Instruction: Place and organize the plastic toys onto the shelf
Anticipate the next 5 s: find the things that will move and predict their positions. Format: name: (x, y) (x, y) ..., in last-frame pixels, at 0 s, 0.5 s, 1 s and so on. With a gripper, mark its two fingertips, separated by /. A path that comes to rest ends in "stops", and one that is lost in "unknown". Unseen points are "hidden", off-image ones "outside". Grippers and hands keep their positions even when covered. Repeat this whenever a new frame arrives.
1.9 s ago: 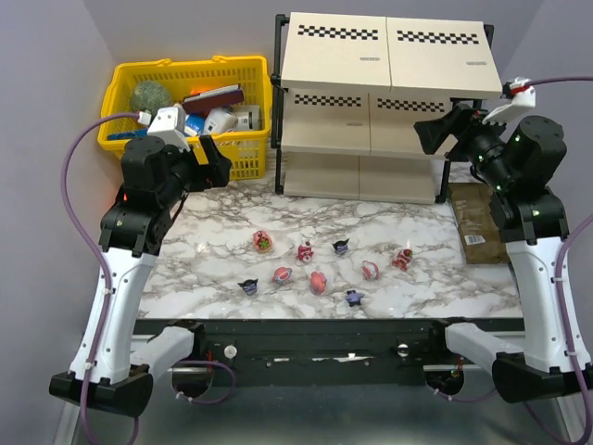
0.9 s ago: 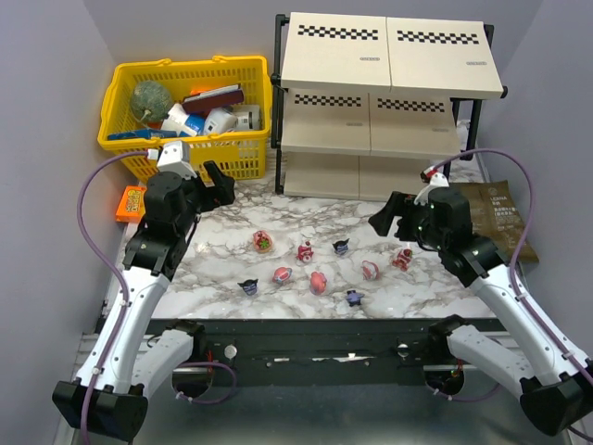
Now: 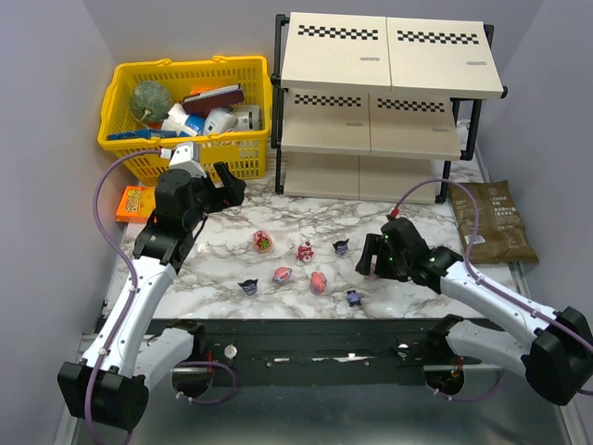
pink and white toy figure: (370, 270) (370, 270) (370, 270) (370, 270) (370, 270) (370, 270) hidden hidden hidden hidden (406, 164)
robot's right gripper: (358, 268)/(382, 271) (361, 273)/(385, 277) (372, 277)/(391, 284) (372, 274)/(397, 281) (362, 270)/(391, 275) (360, 269)/(386, 275) (358, 265)/(382, 271) (359, 263)/(379, 267) (352, 226)/(373, 230) (383, 172)/(406, 176) (398, 156)/(421, 161)

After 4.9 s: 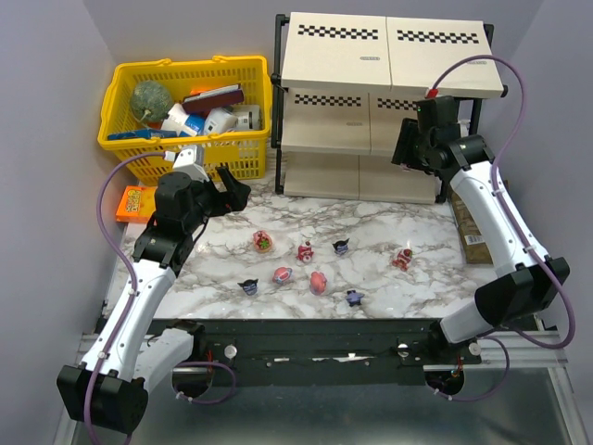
pink and white toy figure: (406, 164) hidden hidden (368, 195) (353, 215) (351, 219) hidden (352, 190) (350, 191) hidden hidden
robot's left gripper: (221, 191)/(249, 187) (221, 192)/(250, 188) (230, 190)/(258, 188) (298, 196)/(319, 215) (334, 206)/(351, 235) (347, 205)/(359, 228) (352, 213)/(358, 225) (347, 201)/(356, 210) (348, 193)/(358, 199) (348, 190)/(358, 195) (340, 185)/(365, 199)
robot's right gripper: (397, 158)/(420, 162) (401, 146)/(423, 151) (394, 148)/(415, 153) (358, 193)/(374, 195) (348, 211)/(359, 212) (346, 214)/(356, 215) (345, 213)/(355, 215) (350, 199)/(364, 201) (342, 178)/(359, 176) (340, 179)/(352, 178) (341, 174)/(356, 174)

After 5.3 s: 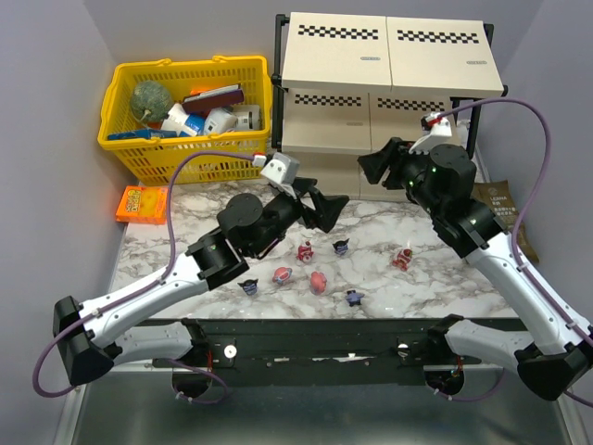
robot's left gripper: (318, 181)/(348, 196) (299, 193)/(330, 207) (296, 195)/(327, 208) (293, 194)/(325, 207) (292, 194)/(323, 207) (292, 194)/(323, 207) (292, 195)/(323, 207) (291, 196)/(323, 209) (286, 197)/(318, 209) (263, 196)/(298, 205) (229, 205)/(265, 210)
robot's right gripper: (363, 157)/(384, 157) (408, 140)/(430, 142) (417, 134)/(440, 136) (421, 130)/(442, 133) (419, 126)/(440, 129) (419, 126)/(440, 129) (414, 126)/(444, 130) (416, 126)/(447, 131) (421, 143)/(453, 149) (357, 212)/(384, 202) (285, 257)/(309, 240)

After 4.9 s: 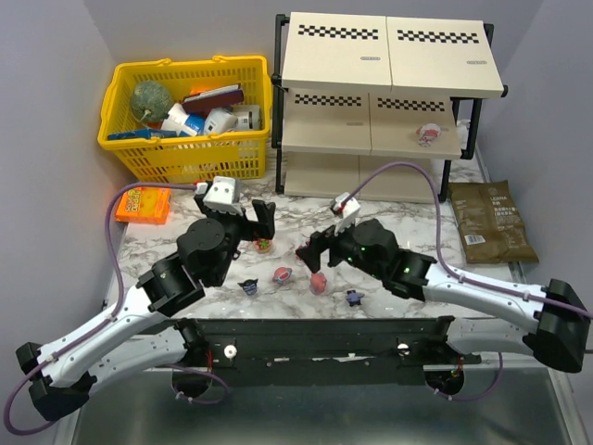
pink and lavender toy figure: (283, 275) hidden hidden hidden hidden hidden hidden (299, 255) hidden hidden hidden
robot's left gripper: (238, 198)/(273, 203) (208, 233)/(241, 234) (214, 245)/(246, 248) (216, 247)/(247, 251) (222, 248)/(253, 253) stops
robot's right gripper: (297, 249)/(321, 233) (260, 291)/(285, 273) (268, 284)/(296, 272) (268, 285)/(295, 270) (265, 282)/(290, 266) (267, 281)/(288, 268) (269, 277)/(287, 266) (285, 237)/(307, 229) (352, 171)/(375, 172) (360, 144)/(384, 147) (364, 143)/(386, 146)

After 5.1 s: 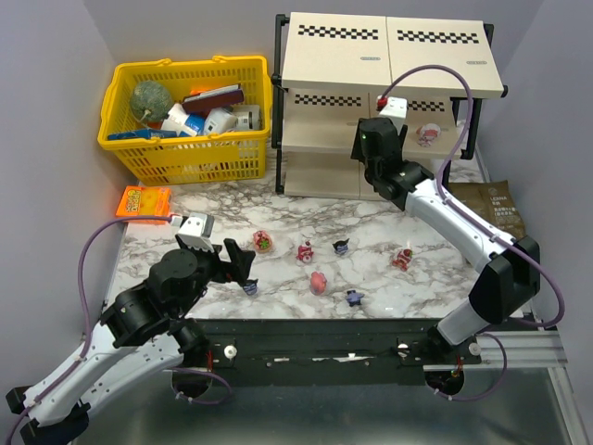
robot's right gripper: (364, 141)/(387, 144) (362, 134)/(385, 138) (360, 131)/(383, 135) (361, 127)/(383, 131) (359, 126)/(383, 130) (356, 130)/(384, 135) (354, 136)/(385, 139) (353, 150)/(386, 150) (358, 214)/(376, 215) (336, 264)/(341, 263) (319, 272)/(323, 271)

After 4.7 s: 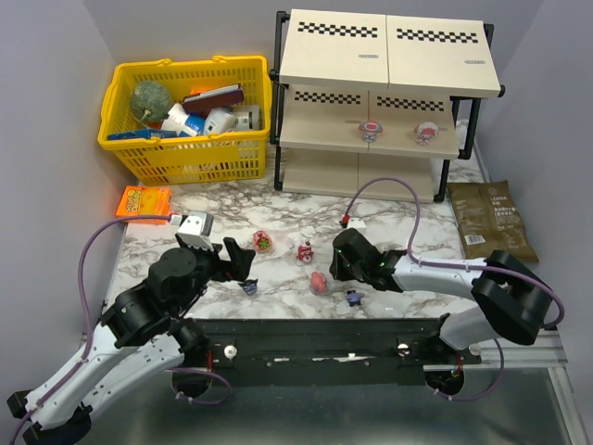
pink hooded toy figure: (318, 283) (311, 287) (306, 291) (305, 292) (304, 294) (304, 294) hidden (303, 291) (297, 287) (282, 280) (281, 280)
robot's right gripper: (331, 269)/(335, 268) (315, 276)/(318, 276) (309, 290)/(312, 289) (316, 297)/(328, 295) (304, 307)/(325, 295) (293, 307)/(313, 291) (288, 304)/(306, 287) (291, 306)/(306, 286) (295, 300)/(302, 291) (297, 298)/(304, 290) (283, 291)/(299, 277)

